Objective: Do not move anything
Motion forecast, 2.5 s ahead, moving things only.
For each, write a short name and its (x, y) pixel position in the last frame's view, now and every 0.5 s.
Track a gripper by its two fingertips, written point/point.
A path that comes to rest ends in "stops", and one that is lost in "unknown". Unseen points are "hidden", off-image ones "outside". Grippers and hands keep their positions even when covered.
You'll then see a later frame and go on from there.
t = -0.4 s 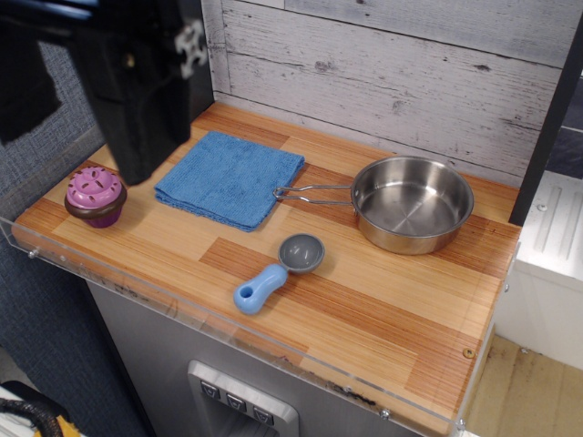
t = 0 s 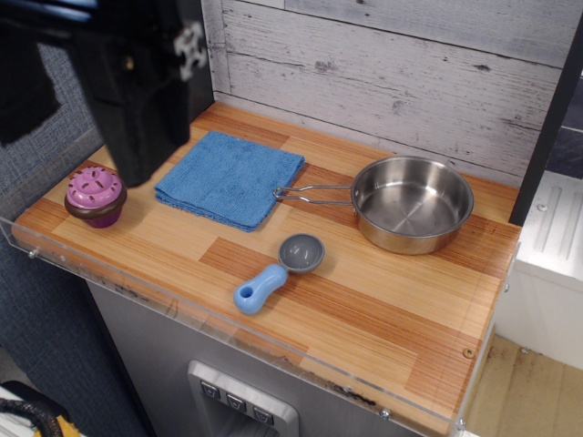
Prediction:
black two-finger gripper: (5, 146)/(135, 186) (53, 76)/(167, 98) (111, 68)/(203, 86) (147, 79)/(225, 95) (170, 91)/(243, 109) (179, 88)/(247, 107)

